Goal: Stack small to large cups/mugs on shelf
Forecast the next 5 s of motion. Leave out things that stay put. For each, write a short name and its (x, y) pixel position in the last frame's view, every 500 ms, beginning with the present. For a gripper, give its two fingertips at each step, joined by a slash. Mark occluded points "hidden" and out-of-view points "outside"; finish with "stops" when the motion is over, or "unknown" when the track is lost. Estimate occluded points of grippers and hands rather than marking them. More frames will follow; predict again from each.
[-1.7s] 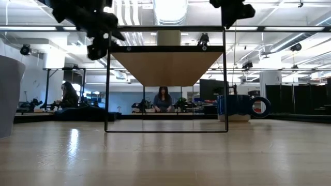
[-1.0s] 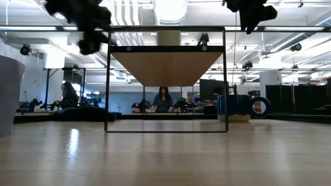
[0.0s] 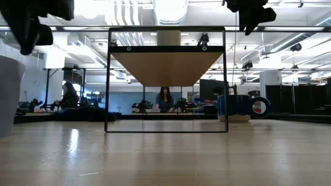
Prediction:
gray mug: (4, 97) (4, 97) (4, 97) (4, 97) (4, 97) (18, 65) (64, 33) (118, 26) (155, 27) (162, 35) (163, 36)
robot's left gripper: (27, 50)/(21, 40) outside outside outside outside outside (55, 25)/(55, 25) (105, 26)/(105, 26) (139, 31)/(139, 31) (144, 39)/(144, 39) (144, 41)/(144, 41)
robot's right gripper: (242, 32)/(246, 35) (242, 32)/(246, 35) (241, 32)/(245, 36) (241, 32)/(245, 36) (240, 32)/(244, 36) (240, 32)/(244, 36) (240, 32)/(244, 36) (240, 32)/(244, 35) (242, 30)/(245, 34) (229, 20)/(232, 25) (205, 11)/(205, 11)

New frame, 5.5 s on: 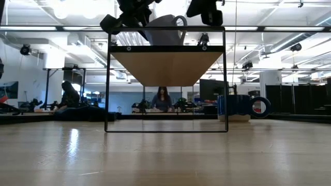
robot's left gripper: (148, 39)/(148, 39) (150, 38)/(150, 38) (149, 38)/(150, 38) (148, 39)/(152, 36) (145, 35)/(150, 32) (137, 36)/(141, 33) (131, 45)/(134, 43) (137, 47)/(140, 45) (141, 46)/(144, 43) stops
robot's right gripper: (189, 16)/(189, 16) (181, 23)/(181, 23) (182, 22)/(182, 22) (182, 23)/(182, 23) (191, 29)/(191, 29) (192, 21)/(192, 21) (179, 11)/(179, 11) (176, 17)/(176, 17) (187, 26)/(187, 26) (188, 25)/(188, 25) (187, 28)/(187, 28)

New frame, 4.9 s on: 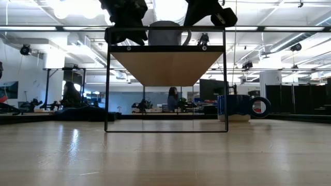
robot's left gripper: (142, 44)/(144, 41) (141, 46)/(144, 42) (143, 44)/(146, 41) (143, 44)/(146, 40) (144, 44)/(146, 40) (145, 42)/(147, 39) (144, 42)/(146, 38) (129, 33)/(131, 29) (114, 38)/(116, 34) (124, 40)/(126, 36) (142, 49)/(144, 45)
robot's right gripper: (187, 27)/(187, 27) (187, 30)/(187, 30) (187, 32)/(187, 32) (187, 33)/(187, 33) (189, 33)/(189, 33) (191, 33)/(191, 33) (197, 28)/(197, 28) (231, 34)/(232, 34) (244, 35)/(252, 38) (215, 41)/(222, 45) (192, 48)/(193, 50)

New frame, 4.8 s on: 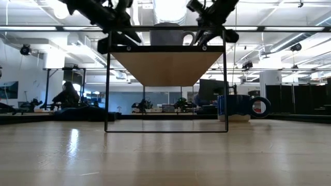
robot's left gripper: (137, 45)/(139, 42) (145, 51)/(147, 47) (150, 54)/(152, 51) (154, 57)/(156, 54) (156, 55)/(158, 51) (153, 56)/(155, 53) (137, 54)/(138, 50) (143, 54)/(144, 49) (147, 52)/(149, 48) (149, 52)/(150, 47) (149, 54)/(151, 49)
robot's right gripper: (195, 44)/(198, 46) (187, 43)/(187, 43) (180, 43)/(180, 43) (181, 44)/(181, 44) (178, 43)/(178, 43) (189, 50)/(189, 50) (198, 46)/(198, 46) (200, 32)/(200, 32) (186, 28)/(186, 28) (182, 34)/(182, 34) (182, 37)/(182, 37)

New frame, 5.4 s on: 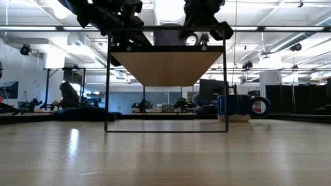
robot's left gripper: (150, 54)/(151, 50) (150, 54)/(151, 50) (149, 54)/(151, 50) (142, 41)/(143, 36) (135, 43)/(137, 39) (135, 43)/(136, 39) (134, 46)/(135, 42) (131, 52)/(133, 48) stops
robot's right gripper: (182, 38)/(182, 38) (182, 38)/(182, 38) (182, 38)/(182, 38) (191, 26)/(191, 27) (209, 28)/(214, 32) (241, 48)/(245, 50) (247, 76)/(254, 77) (243, 83)/(251, 85) (244, 97)/(252, 98) (246, 102)/(250, 103) (248, 104)/(251, 104)

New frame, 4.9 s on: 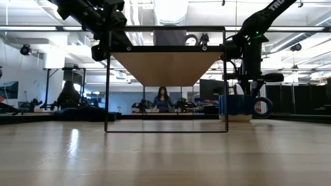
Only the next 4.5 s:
blue mug with beige base: (241, 108) (243, 108) (239, 96) (240, 58) (238, 24) (211, 8) (187, 2) (182, 6) (179, 11) (177, 17)
robot's right gripper: (248, 103)/(250, 103) (249, 105)/(251, 105) (247, 99)/(248, 99) (251, 60)/(252, 60) (247, 27)/(248, 27) (220, 13)/(220, 14) (200, 4)/(201, 4) (193, 7)/(194, 8) (195, 17)/(196, 18) (193, 20)/(194, 21)

